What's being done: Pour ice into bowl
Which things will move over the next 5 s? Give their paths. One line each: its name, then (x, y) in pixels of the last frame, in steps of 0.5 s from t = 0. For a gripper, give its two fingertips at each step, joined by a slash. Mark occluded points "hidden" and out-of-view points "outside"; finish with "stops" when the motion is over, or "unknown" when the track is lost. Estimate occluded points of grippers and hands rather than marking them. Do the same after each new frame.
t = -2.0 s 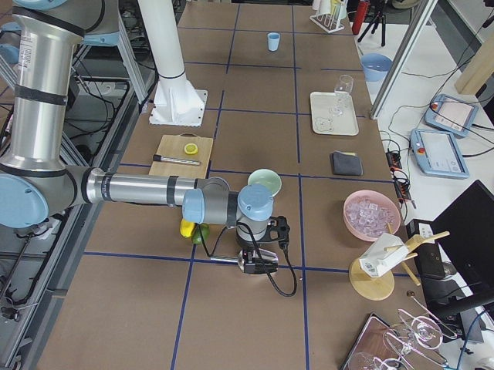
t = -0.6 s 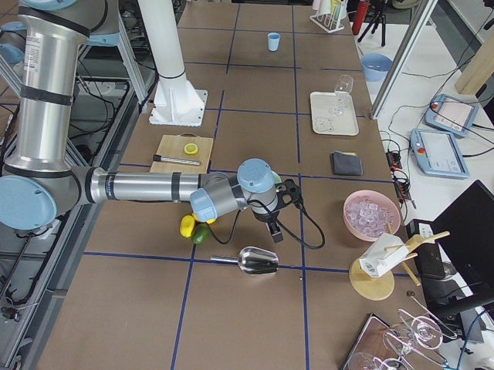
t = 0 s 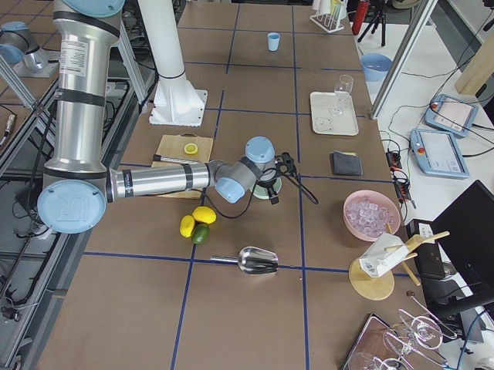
light green bowl: (265, 183) (265, 183) (265, 183) (270, 162) (277, 133) (278, 110) (272, 97) (266, 84) stops
robot's right gripper: (265, 181)/(274, 200) (268, 179)/(276, 197) (268, 187)/(273, 201) (270, 191)/(271, 192) (280, 157)/(280, 158) (278, 111)/(279, 111) (272, 90)/(272, 91) (266, 87)/(266, 88) (270, 78)/(269, 87) (291, 85)/(292, 99) (313, 135)/(323, 152)

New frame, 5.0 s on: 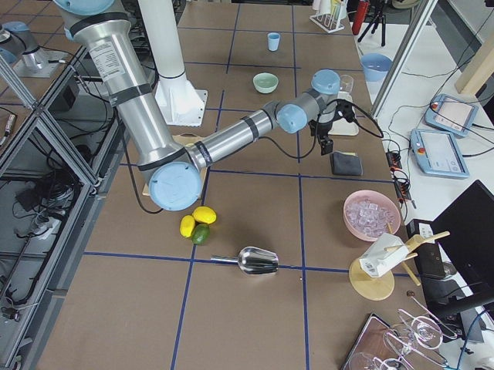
robot's left gripper: outside outside outside/(288, 2) (283, 12)/(278, 19) (274, 24)/(272, 31) (269, 30)/(267, 37) (267, 35)/(266, 42) (270, 39)/(269, 46) (271, 41)/(270, 48) (271, 41)/(271, 48) (273, 39)/(273, 45)
robot's right gripper: (313, 135)/(323, 152) (310, 196)/(325, 217) (291, 224)/(302, 249) (285, 224)/(295, 250) (284, 225)/(293, 251) (284, 225)/(292, 251) (282, 227)/(291, 252) (281, 228)/(289, 254) stops

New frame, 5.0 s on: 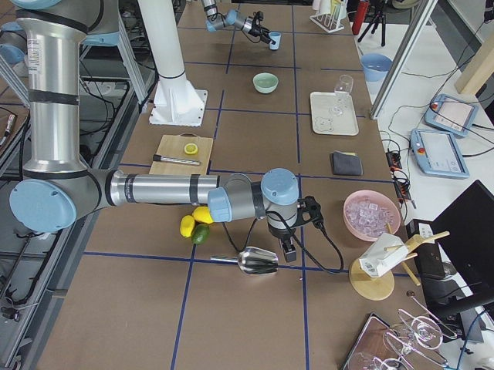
light blue cup: (274, 41) (275, 41) (275, 41) (276, 41) (278, 45) (280, 50) (281, 54) (278, 57) (276, 61) stops
robot's left gripper: (273, 39)/(273, 45) (273, 40)/(274, 46) (274, 41)/(274, 47) (276, 41)/(275, 46) (279, 36)/(275, 45) (283, 43)/(279, 52) (287, 52)/(282, 63) (282, 57)/(277, 67) (280, 59)/(275, 68) stops

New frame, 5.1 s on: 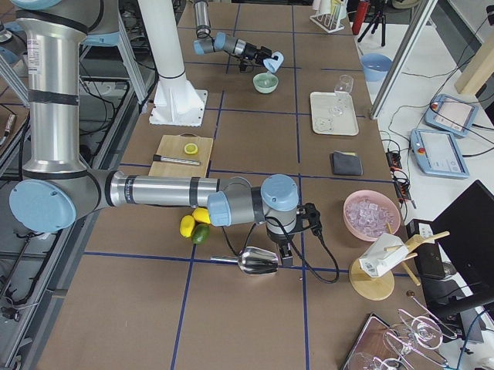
light blue cup: (273, 62) (273, 62) (273, 61) (270, 60) (266, 59) (264, 57) (266, 50) (269, 43) (271, 40) stops
robot's left gripper: (277, 60)/(274, 65) (277, 60)/(274, 65) (276, 60)/(273, 65) (276, 53)/(273, 62) (274, 51)/(269, 63) (267, 57)/(262, 65) (267, 57)/(262, 62) (271, 46)/(268, 52) (272, 37)/(271, 42) (273, 35)/(273, 41) (272, 40)/(272, 46)

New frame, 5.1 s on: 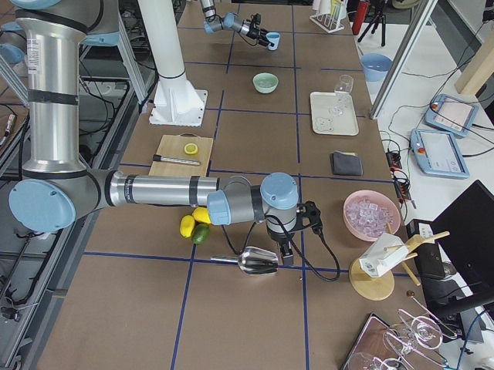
robot's left gripper: (272, 41)/(272, 47) (271, 41)/(271, 48) (273, 34)/(271, 42) (282, 21)/(279, 29) (291, 4)/(286, 14) outside outside outside stops
robot's right gripper: (279, 234)/(286, 260) (279, 234)/(286, 260) (280, 233)/(287, 260) (280, 233)/(287, 259) (283, 227)/(291, 253) (292, 214)/(299, 240) (299, 192)/(310, 214) (294, 149)/(304, 169) (285, 105)/(292, 123) (278, 83)/(282, 98) (279, 73)/(280, 85)

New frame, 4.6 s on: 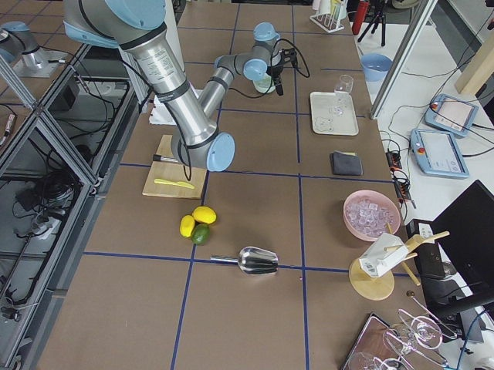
light green bowl: (266, 82) (266, 82) (266, 82) (266, 82) (266, 82) (269, 80) (274, 90) (280, 112) (272, 151) (265, 177) hidden
robot's right gripper: (278, 80)/(281, 95) (278, 74)/(279, 85) (270, 82)/(271, 91) (266, 87)/(266, 95) (265, 91)/(265, 92) (268, 88)/(268, 88) (279, 89)/(279, 89) (284, 119)/(285, 120) (277, 163)/(278, 164) (272, 190)/(272, 191) (271, 189)/(275, 197)

